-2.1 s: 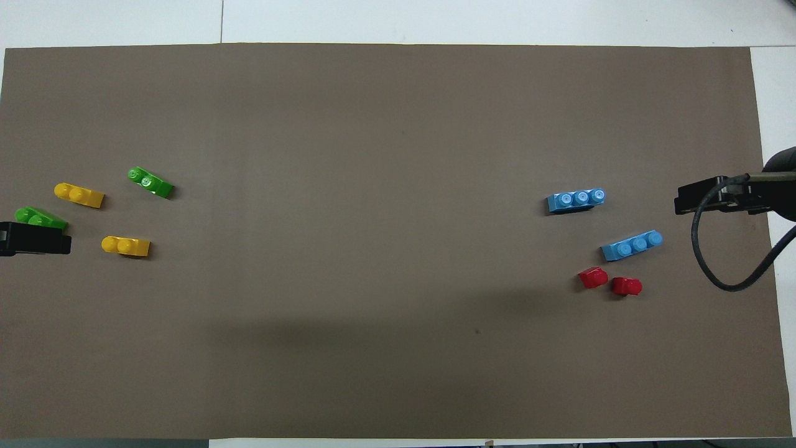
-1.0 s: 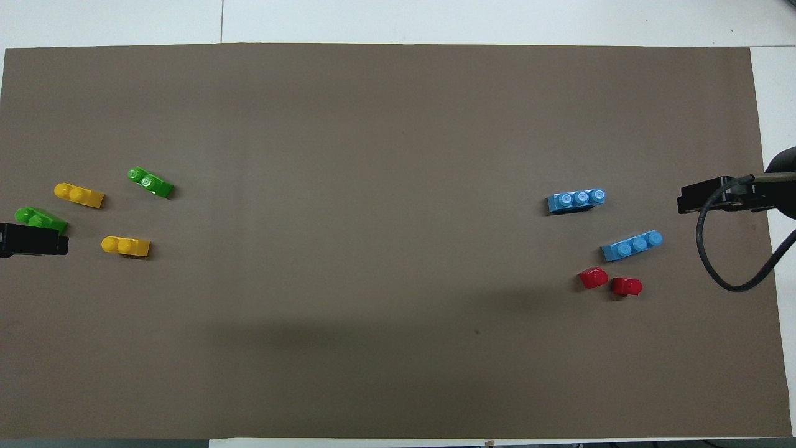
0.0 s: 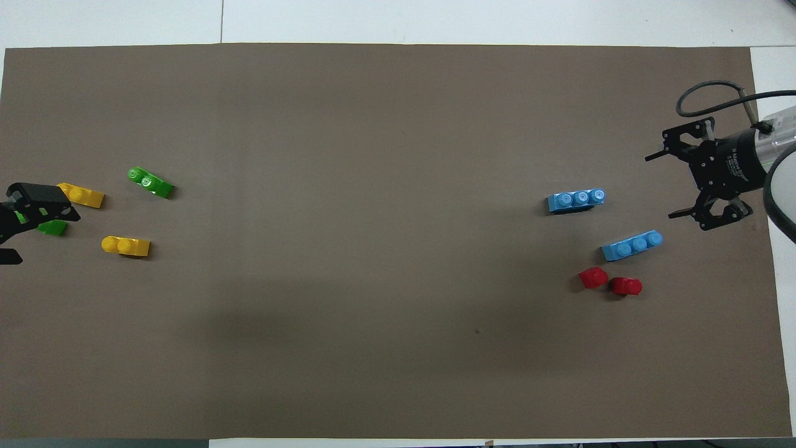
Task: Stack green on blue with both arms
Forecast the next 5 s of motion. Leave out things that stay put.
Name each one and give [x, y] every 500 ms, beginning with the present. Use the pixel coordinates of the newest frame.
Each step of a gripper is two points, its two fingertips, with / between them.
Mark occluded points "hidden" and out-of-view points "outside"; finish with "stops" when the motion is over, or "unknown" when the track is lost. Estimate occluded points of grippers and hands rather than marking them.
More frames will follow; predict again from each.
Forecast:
green toy brick: [151, 183] [151, 183] [151, 183] [151, 183] [151, 183] [151, 183] [151, 183] [150, 183] [145, 181] [142, 179] [202, 188]
blue toy brick: [576, 200] [576, 200] [576, 200] [576, 200] [576, 200] [576, 200] [572, 198] [535, 170] [440, 205] [378, 239] [379, 255]
robot's left gripper: [68, 214]/[14, 254] [74, 181]/[43, 231] [104, 169]/[80, 214] [119, 147]/[95, 189] [135, 155]/[112, 195] [141, 156]/[120, 195] [146, 159]/[125, 197] [146, 163]/[130, 192] [144, 169]/[137, 183] [133, 165]/[126, 181] [196, 177]/[194, 195]
robot's right gripper: [672, 212]/[649, 160] [650, 209]/[637, 159] [626, 215]/[616, 169] [606, 214]/[597, 171] [598, 219]/[590, 176] [593, 212]/[587, 179] [588, 206]/[584, 190] [554, 177]/[550, 158] [427, 220]/[423, 201] [399, 249]/[399, 231] [399, 262]/[398, 245]

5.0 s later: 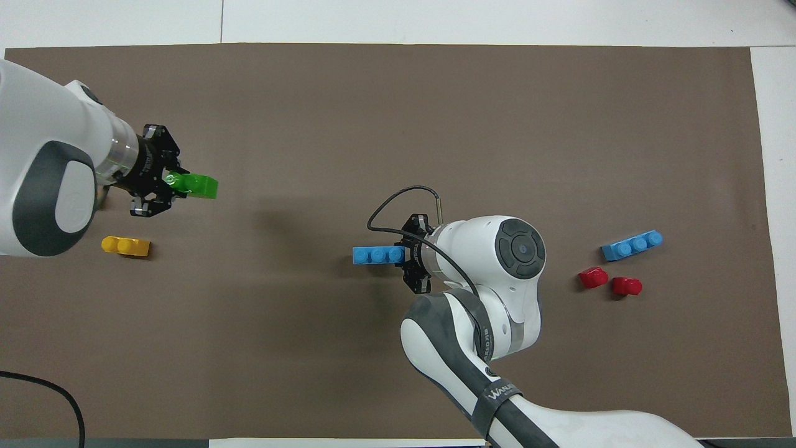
green toy brick: [192, 184] [294, 218] [337, 246] [363, 257] [360, 253] [366, 259] stops
robot's left gripper: [186, 175]/[184, 193] [283, 209]/[285, 227] [328, 239]/[330, 257] [351, 249]/[354, 266] [349, 245]/[352, 262] [355, 253]/[357, 269] [354, 253]/[357, 269] [356, 254]/[360, 270] [356, 253]/[360, 269] [351, 248]/[357, 281] [316, 225]/[323, 270]
robot's right gripper: [399, 262]/[398, 245] [393, 264]/[393, 247] [397, 265]/[397, 248] [398, 266]/[397, 249] [396, 266]/[396, 250] [396, 266]/[396, 250] [397, 266]/[396, 250] [397, 266]/[397, 250] [397, 266]/[397, 250] [403, 268]/[404, 239] [433, 264]/[435, 222]

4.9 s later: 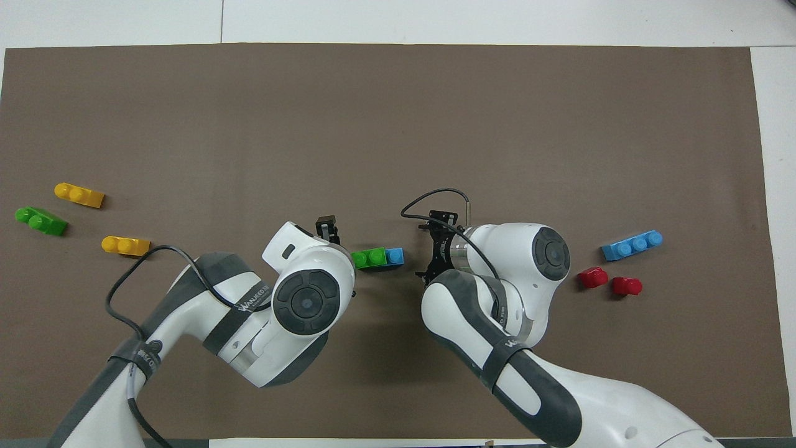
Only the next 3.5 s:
robot's left gripper: [328, 230]/[335, 275] [274, 205]/[280, 254] [225, 189]/[217, 237] [176, 182]/[144, 222] [118, 184]/[63, 206] [89, 203]/[25, 217] [68, 197]/outside [72, 197]/[3, 210]
robot's right gripper: [420, 270]/[423, 228] [493, 247]/[482, 201] [613, 230]/[568, 194] [715, 216]/[648, 216] [727, 211]/[661, 212] [726, 207]/[659, 208] [734, 203]/[667, 205] [734, 203]/[666, 205]

